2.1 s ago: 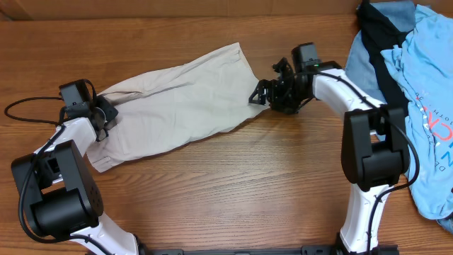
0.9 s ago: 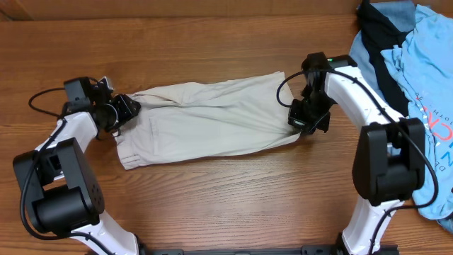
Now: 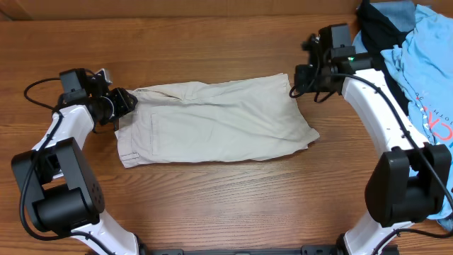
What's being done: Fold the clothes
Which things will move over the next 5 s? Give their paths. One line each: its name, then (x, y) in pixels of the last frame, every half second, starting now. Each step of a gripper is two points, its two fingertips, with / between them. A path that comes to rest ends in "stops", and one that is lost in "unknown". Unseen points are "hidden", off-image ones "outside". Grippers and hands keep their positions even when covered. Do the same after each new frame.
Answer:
beige shorts: (214, 122) (214, 122) (214, 120) (218, 119) (222, 117) (225, 115) (225, 115) (227, 116) stops
robot's left gripper: (128, 105)/(137, 99) (131, 110)/(140, 104) (127, 120)/(142, 112) (124, 111)/(141, 103) (136, 82)/(142, 80) (160, 88)/(166, 87) (154, 87)/(160, 84) (124, 78)/(139, 70) (124, 112)/(144, 101) (129, 124)/(148, 113) (145, 122)/(159, 114)
robot's right gripper: (291, 81)/(295, 80) (260, 94)/(265, 92) (272, 74)/(277, 74) (284, 74)/(289, 75) (289, 75)/(294, 75) (290, 75)/(296, 76) (290, 76)/(296, 76) (302, 73)/(321, 75) (317, 80)/(340, 82) (317, 83)/(339, 87) (318, 83)/(339, 87)

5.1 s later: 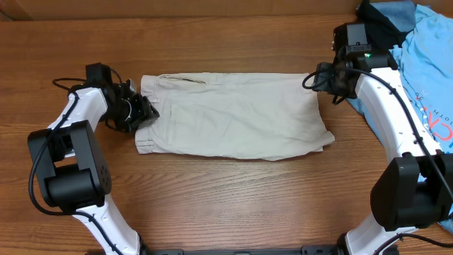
beige shorts: (231, 116) (216, 117) (198, 115) (177, 109) (156, 103) (160, 102) (170, 104) (180, 105) (184, 105) (187, 108) (187, 108)
robot's left gripper: (147, 123)/(159, 115) (152, 122)/(153, 121) (106, 118)/(107, 117) (91, 92)/(92, 92) (95, 83)/(96, 83) (115, 82)/(116, 81) (131, 83)/(132, 83) (147, 88)/(148, 88) (158, 70)/(173, 66) (160, 77)/(177, 72) (140, 86)/(159, 81)
robot's right gripper: (318, 84)/(339, 88) (318, 84)/(339, 89) (280, 88)/(296, 89) (201, 114)/(213, 111) (158, 137)/(169, 133) (201, 116)/(215, 115) (238, 111)/(251, 112) (238, 115)/(251, 116) (238, 115)/(251, 116) (250, 117)/(265, 118) (216, 88)/(233, 81)

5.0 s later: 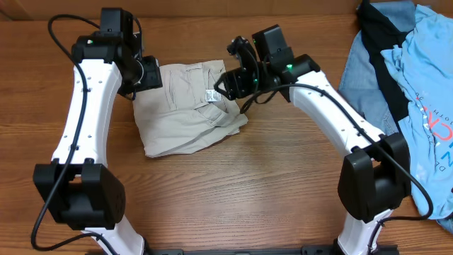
beige shorts: (187, 108) (187, 108) (187, 109) (188, 109) (188, 109) (199, 106) (215, 104) (228, 103) (233, 101) (236, 101) (235, 109)
robot's left gripper: (140, 86)/(159, 81) (145, 110)/(163, 105) (148, 114)/(165, 109) (148, 114)/(165, 109) (148, 113)/(165, 108) (148, 111)/(165, 107) (148, 111)/(165, 107) (155, 105)/(173, 99) (174, 75)/(191, 74) (191, 69)/(205, 71) (190, 77)/(201, 78)
robot's right gripper: (216, 88)/(233, 81) (223, 129)/(238, 127) (228, 108)/(243, 105) (199, 98)/(211, 93) (201, 106)/(201, 106) (218, 83)/(218, 83) (247, 97)/(247, 96) (256, 99)/(256, 99) (262, 99)/(262, 99) (265, 100)/(266, 100) (272, 99)/(276, 99)

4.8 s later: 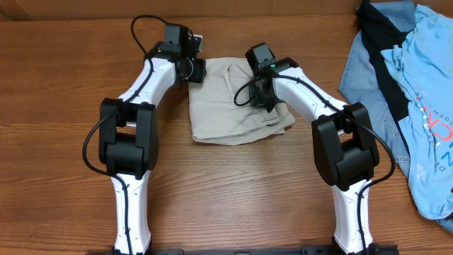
beige shorts: (236, 102) (234, 116) (232, 129) (231, 130) (231, 130) (236, 126) (237, 126) (232, 126) (183, 113) (107, 111) (74, 99)
robot's left gripper: (192, 71)/(203, 73) (188, 95)/(191, 95) (181, 123)/(184, 123) (180, 133)/(183, 133) (183, 137)/(185, 137) (177, 88)/(204, 88) (201, 92)/(223, 94) (225, 107)/(228, 108) (179, 101)/(180, 101) (64, 114)/(66, 113) (29, 93)/(32, 92)
robot's right gripper: (266, 100)/(267, 100) (280, 86)/(285, 86) (264, 127)/(269, 126) (268, 148)/(274, 147) (275, 127)/(281, 126) (282, 123)/(289, 123) (282, 124)/(289, 123) (285, 124)/(292, 123) (292, 95)/(306, 95) (309, 83)/(326, 84) (310, 83)/(326, 84)

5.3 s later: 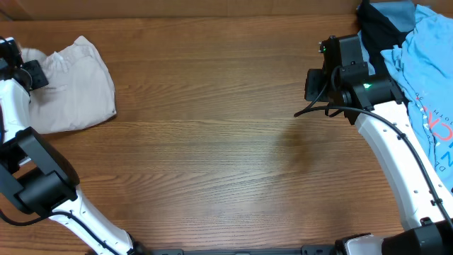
beige shorts: (65, 88) (64, 89) (61, 96) (57, 97) (48, 93) stops
robot's left gripper: (14, 82)/(37, 74) (26, 57)/(47, 50) (119, 76)/(120, 76) (98, 111)/(98, 111) (82, 119)/(83, 118) (109, 98)/(115, 97) (144, 77)/(179, 78) (145, 101)/(182, 100) (154, 99)/(196, 104) (150, 114)/(190, 125) (97, 121)/(140, 120)
robot's right gripper: (310, 83)/(326, 84) (310, 84)/(326, 85) (311, 91)/(327, 92) (312, 94)/(327, 95) (312, 95)/(328, 96) (301, 85)/(324, 85) (279, 69)/(313, 66) (287, 88)/(324, 87) (310, 116)/(348, 116) (323, 133)/(363, 135) (322, 142)/(362, 144)

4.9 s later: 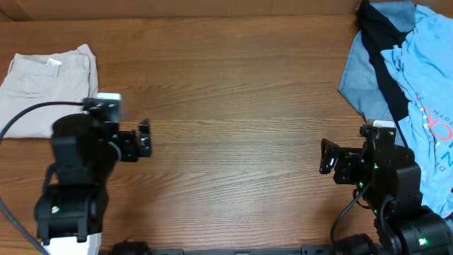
robot's left gripper: (103, 120)/(146, 120) (99, 121)/(140, 119) (106, 123)/(145, 120) (115, 128)/(150, 125) (120, 134)/(154, 130) (120, 134)/(154, 131) (120, 134)/(154, 131) (115, 136)/(151, 133) (120, 155)/(157, 154) (124, 152)/(163, 156) (120, 142)/(162, 148)
robot's right gripper: (323, 142)/(362, 144) (322, 142)/(362, 144) (330, 149)/(371, 150) (321, 151)/(358, 148) (311, 149)/(349, 141) stops

